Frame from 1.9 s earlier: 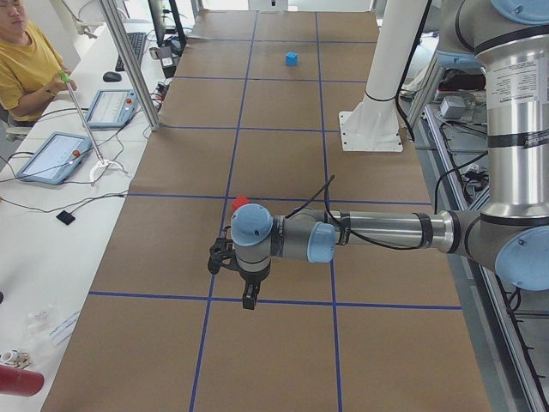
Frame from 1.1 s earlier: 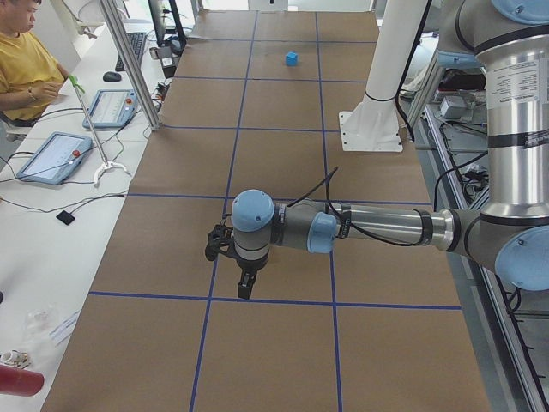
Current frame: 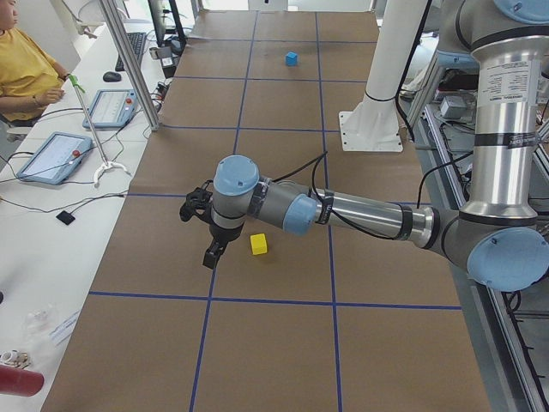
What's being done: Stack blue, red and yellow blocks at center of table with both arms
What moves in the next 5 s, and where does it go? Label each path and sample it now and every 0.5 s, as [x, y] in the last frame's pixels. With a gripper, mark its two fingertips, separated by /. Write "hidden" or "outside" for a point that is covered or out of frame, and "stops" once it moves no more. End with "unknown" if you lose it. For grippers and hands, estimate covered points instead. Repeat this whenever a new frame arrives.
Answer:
blue block: [292, 59] [292, 59] [292, 59] [292, 59] [292, 59] [292, 59] [287, 66] [275, 83] [265, 101] [263, 120] [264, 123]
robot's right gripper: [272, 10]/[272, 5] [279, 27]/[283, 21] [286, 48]/[292, 40] [286, 60]/[292, 53] [289, 65]/[295, 58] [291, 66]/[296, 60] [289, 70]/[291, 66] [278, 85]/[278, 80] [263, 108]/[264, 102] [260, 126]/[261, 120] [261, 130]/[261, 124]

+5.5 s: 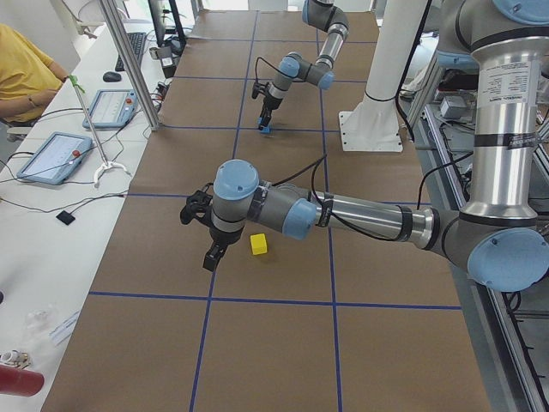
robot's left gripper: [213, 266]/[229, 240] [207, 258]/[224, 233] [196, 221]/[210, 196] [219, 192]/[230, 169] [237, 197]/[247, 179] [238, 200]/[254, 187] [236, 204]/[252, 191] [234, 207]/[250, 193] [230, 211]/[246, 197] [229, 215]/[244, 201] [230, 214]/[242, 203]
robot's right gripper: [260, 131]/[261, 121] [238, 108]/[242, 98] [219, 50]/[221, 41] [236, 13]/[234, 6] [250, 7]/[246, 1] stops

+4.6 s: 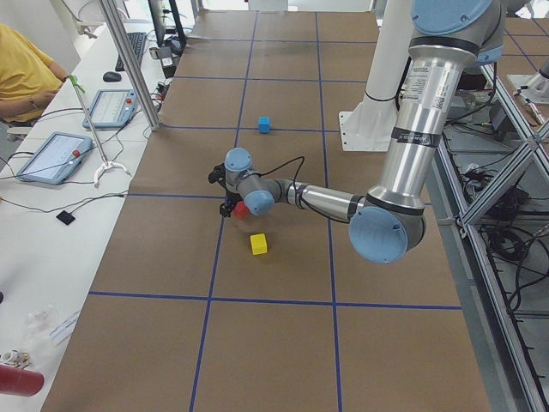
red block: [241, 209] [239, 205] [238, 196] [237, 143] [246, 121] [259, 107] [261, 110] [263, 114] stops
robot's left gripper: [229, 216]/[243, 202] [231, 213]/[241, 204] [227, 195]/[235, 186] [228, 148]/[232, 138] [248, 117]/[250, 108] [257, 111]/[258, 104] [257, 117]/[258, 109] stops
robot's right gripper: [251, 7]/[247, 1] [251, 8]/[247, 1] [252, 8]/[248, 2] [255, 11]/[253, 4] [261, 12]/[260, 5] stops

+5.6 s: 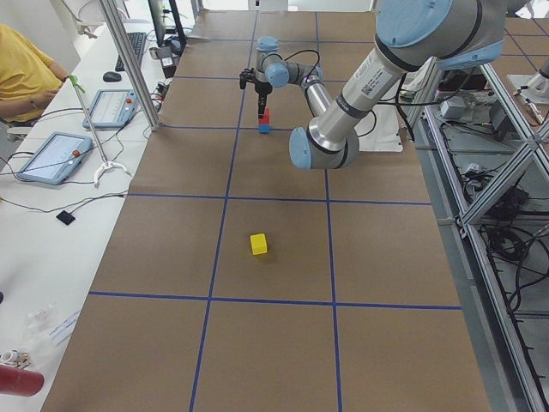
yellow block: [258, 244] [258, 244] [258, 244] [258, 244] [258, 244] [258, 244] [258, 244] [258, 242] [257, 241] [255, 234] [245, 191]
robot's left gripper: [261, 119]/[262, 111] [257, 119]/[261, 107] [245, 151]/[256, 136] [237, 210]/[255, 193] [243, 239]/[258, 219] [252, 243]/[255, 220] [261, 249]/[261, 227] [262, 254]/[263, 233] [262, 252]/[263, 235] [260, 239]/[263, 227] [244, 181]/[247, 170]

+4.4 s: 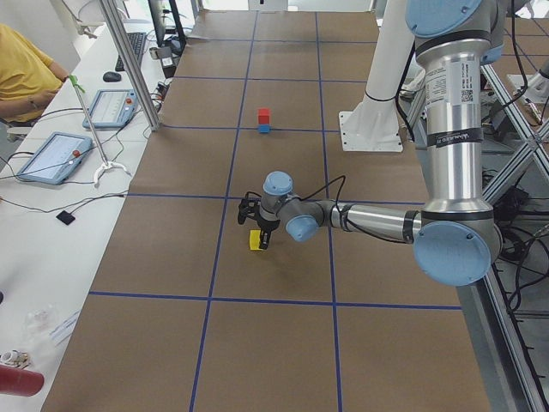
yellow block: [256, 239] [246, 197] [239, 155] [250, 128] [261, 101] [261, 103] [260, 105] stops
robot's left gripper: [261, 242]/[264, 230] [246, 192]/[249, 181] [249, 132]/[253, 123] [262, 109]/[265, 101] [266, 107]/[268, 100] [264, 111]/[266, 104] [264, 113]/[266, 106] [264, 112]/[266, 105] [265, 112]/[266, 105] [265, 111]/[268, 102] [259, 108]/[264, 95]

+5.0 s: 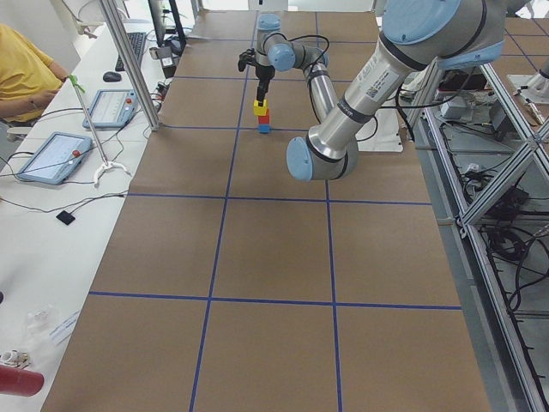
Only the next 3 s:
robot's left gripper: [260, 108]/[265, 94] [228, 138]/[239, 124] [216, 212]/[233, 192] [234, 296]/[245, 266] [247, 326]/[256, 293] stops
robot's right gripper: [266, 10]/[265, 3] [265, 6]/outside [266, 4]/outside [269, 5]/outside [275, 7]/[275, 0] stops

